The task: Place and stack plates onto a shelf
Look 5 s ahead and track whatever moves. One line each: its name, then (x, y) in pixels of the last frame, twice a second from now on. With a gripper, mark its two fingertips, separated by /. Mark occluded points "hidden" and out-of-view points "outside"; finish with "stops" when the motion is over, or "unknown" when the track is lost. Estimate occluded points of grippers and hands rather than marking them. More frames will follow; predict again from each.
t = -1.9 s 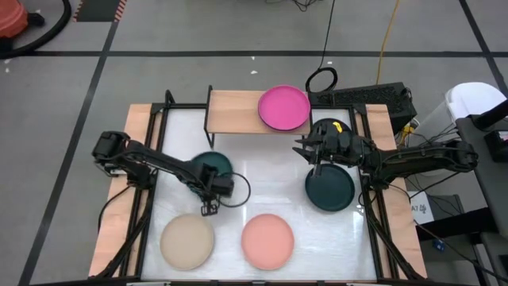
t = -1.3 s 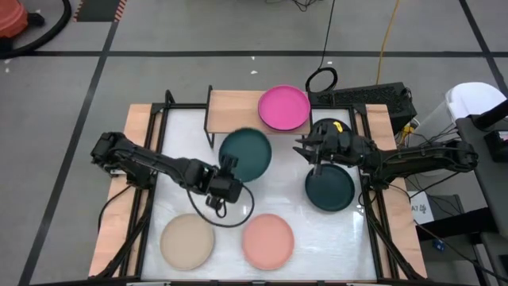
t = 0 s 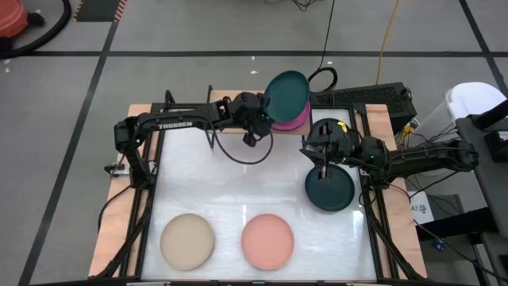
robot's left gripper: (273, 119)/(273, 121) (273, 118)/(272, 121) (271, 116)/(271, 118) (272, 120)/(272, 122) (269, 111)/(268, 121) (245, 97)/(247, 109) (226, 128)/(229, 139) (221, 135)/(224, 146) (203, 128)/(207, 138) (193, 126)/(198, 135) (193, 126)/(198, 135)
robot's right gripper: (302, 147)/(302, 141) (301, 148)/(301, 141) (301, 148)/(301, 141) (301, 148)/(301, 141) (301, 148)/(301, 142) (299, 149)/(299, 143) (297, 138)/(299, 133) (296, 138)/(299, 133) (300, 142)/(302, 136) (308, 144)/(311, 139) (311, 153)/(314, 149)

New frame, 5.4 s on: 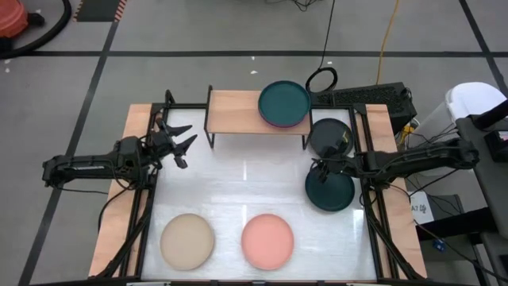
dark gray plate: (330, 138) (331, 137) (331, 137) (331, 136) (333, 127) (332, 92) (282, 78) (237, 95) (239, 101) (240, 107) (237, 110)
robot's right gripper: (312, 158)/(315, 154) (316, 153)/(319, 149) (318, 152)/(321, 149) (320, 150)/(321, 149) (316, 137)/(317, 137) (322, 100)/(322, 100) (273, 93)/(273, 93) (236, 114)/(236, 114) (231, 127)/(231, 127) (236, 127)/(236, 127) (231, 128)/(231, 128)

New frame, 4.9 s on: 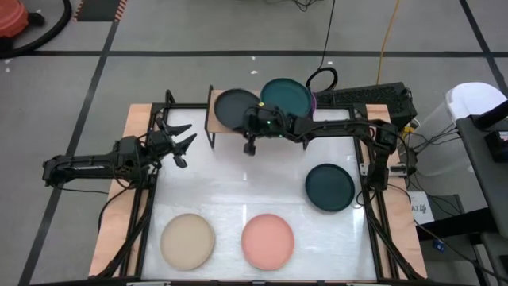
robot's left gripper: (193, 125)/(197, 134) (193, 125)/(197, 134) (193, 125)/(197, 134) (194, 127)/(198, 136) (200, 128)/(204, 137) (203, 128)/(207, 137) (203, 128)/(207, 137) (203, 128)/(207, 137) (204, 130)/(208, 139) (210, 140)/(213, 149) (219, 180)/(217, 190)
robot's right gripper: (233, 129)/(233, 129) (230, 128)/(230, 127) (230, 129)/(232, 123) (272, 105)/(275, 100) (315, 101)/(317, 99) (321, 106)/(321, 106) (311, 108)/(311, 108) (310, 109)/(310, 109) (317, 99)/(317, 99) (310, 117)/(310, 117) (314, 129)/(314, 129)

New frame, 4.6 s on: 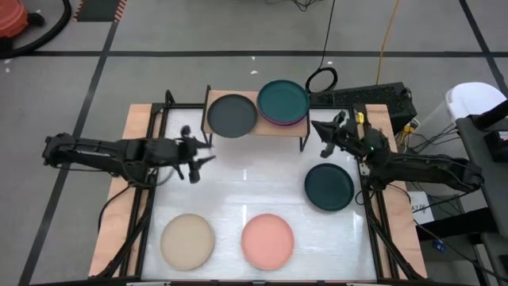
beige plate: (187, 241) (187, 241) (187, 241) (187, 241) (187, 241) (191, 240) (215, 209) (230, 169) (230, 137) (230, 111) (231, 113)
robot's left gripper: (214, 146)/(216, 156) (215, 184)/(214, 193) (207, 203)/(204, 211) (205, 209)/(202, 218) (204, 211)/(202, 220) (199, 216)/(198, 219) (216, 189)/(216, 189) (230, 124)/(230, 124) (222, 93)/(222, 94) (219, 89)/(219, 89) (217, 87)/(219, 91)
robot's right gripper: (312, 119)/(312, 119) (313, 130)/(313, 130) (313, 130)/(313, 130) (313, 130)/(313, 130) (314, 129)/(314, 129) (316, 125)/(316, 125) (315, 125)/(315, 125) (309, 132)/(309, 132) stops

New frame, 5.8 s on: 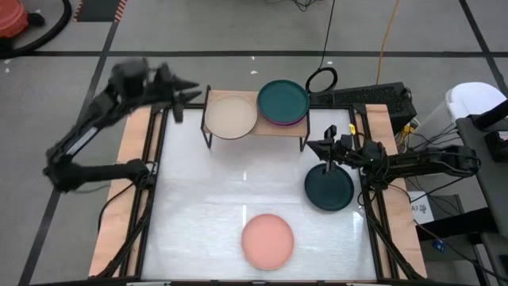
dark teal plate: (329, 188) (329, 188) (329, 188) (329, 188) (329, 188) (329, 188) (329, 188) (323, 178) (307, 176) (286, 163) (294, 103)
robot's left gripper: (199, 85)/(202, 92) (201, 117)/(203, 124) (208, 128)/(209, 135) (207, 127)/(209, 133) (204, 119)/(207, 126) (204, 119)/(207, 125) (209, 122)/(211, 128) stops
robot's right gripper: (307, 141)/(307, 141) (289, 138)/(289, 138) (292, 145)/(292, 145) (304, 165)/(304, 165) (301, 173)/(301, 173) (303, 182)/(306, 173) (304, 197)/(306, 187) (305, 199)/(308, 190) (304, 195)/(305, 194) (288, 176)/(288, 176) (293, 130)/(293, 130)

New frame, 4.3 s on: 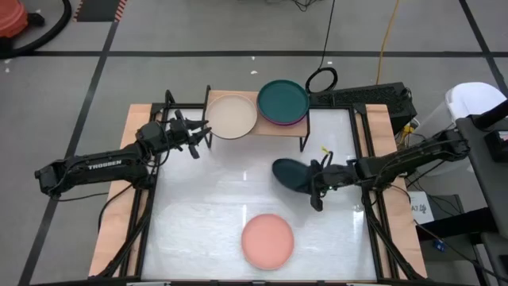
dark teal plate: (295, 176) (291, 127) (264, 100) (238, 103) (230, 111) (230, 114) stops
robot's left gripper: (209, 121)/(212, 128) (208, 120)/(211, 126) (207, 118)/(210, 125) (193, 110)/(197, 116) (194, 110)/(198, 117) (194, 111)/(198, 117) (199, 129)/(200, 137) (208, 147)/(208, 156) (235, 162)/(234, 170) (253, 201)/(251, 207) (259, 213)/(257, 220)
robot's right gripper: (295, 189)/(295, 189) (291, 147)/(291, 147) (262, 123)/(262, 122) (233, 122)/(233, 122) (228, 129)/(229, 129) (228, 133)/(228, 129) (243, 135)/(244, 128) (263, 151)/(264, 145) (285, 153)/(286, 147) (299, 150)/(300, 144) (300, 161)/(300, 155)

